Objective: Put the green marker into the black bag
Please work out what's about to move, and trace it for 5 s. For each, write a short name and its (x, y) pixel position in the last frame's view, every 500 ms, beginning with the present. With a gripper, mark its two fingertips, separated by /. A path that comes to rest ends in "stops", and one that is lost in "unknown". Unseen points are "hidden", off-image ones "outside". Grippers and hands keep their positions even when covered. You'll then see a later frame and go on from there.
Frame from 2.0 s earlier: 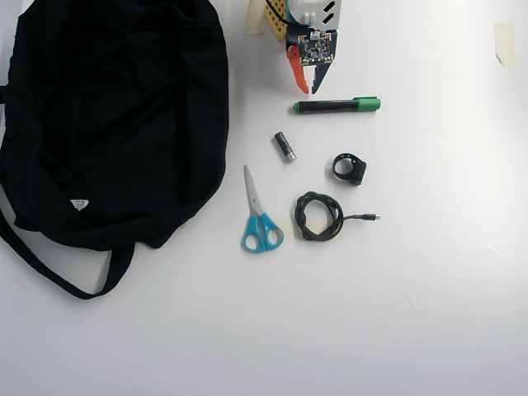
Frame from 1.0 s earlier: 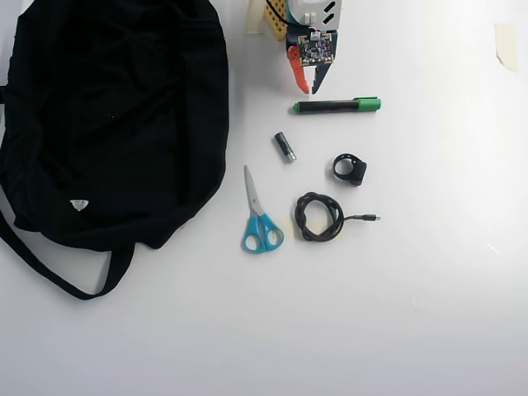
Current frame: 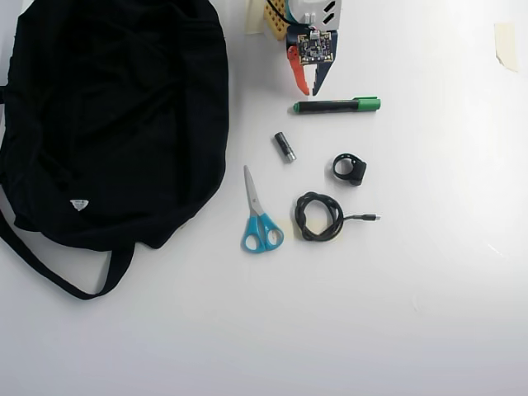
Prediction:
gripper: (310, 101)/(310, 101) (324, 128)/(324, 128) (332, 183)/(333, 183) (339, 208)/(339, 208) (344, 211)/(345, 211) (350, 208)/(350, 208) (327, 128)/(328, 128) (326, 113)/(326, 113) (332, 112)/(332, 112) (335, 110)/(335, 110) (330, 97)/(330, 96)

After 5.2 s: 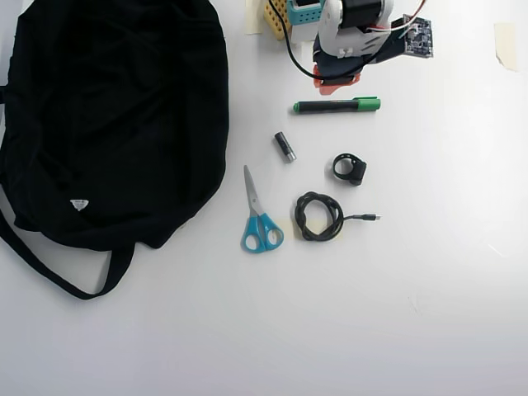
green marker: (337, 106) (337, 106) (337, 106) (337, 106) (337, 106) (337, 106) (337, 105) (336, 99) (336, 89) (348, 89) (333, 96)
gripper: (328, 94)/(328, 82) (338, 101)/(339, 75) (338, 101)/(339, 77) (349, 105)/(350, 80) (347, 103)/(347, 78) (343, 112)/(341, 86) (338, 109)/(338, 91) (334, 103)/(334, 98) (339, 96)/(339, 91) (356, 101)/(356, 96) (350, 106)/(352, 101)

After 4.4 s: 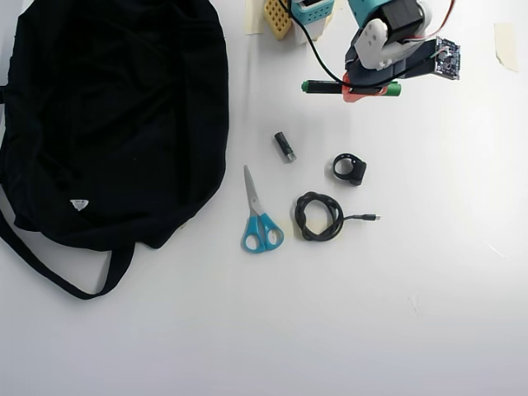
green marker: (351, 87) (336, 94) (314, 102) (265, 102) (210, 96) (139, 74) (115, 74) (118, 82) stops
gripper: (353, 100)/(353, 95) (352, 105)/(353, 99) (312, 113)/(316, 109) (271, 120)/(277, 118) (234, 116)/(240, 115) (163, 117)/(168, 119) (133, 97)/(152, 110) (290, 123)/(290, 122) (307, 104)/(307, 104) (303, 99)/(303, 99) (302, 100)/(302, 100)

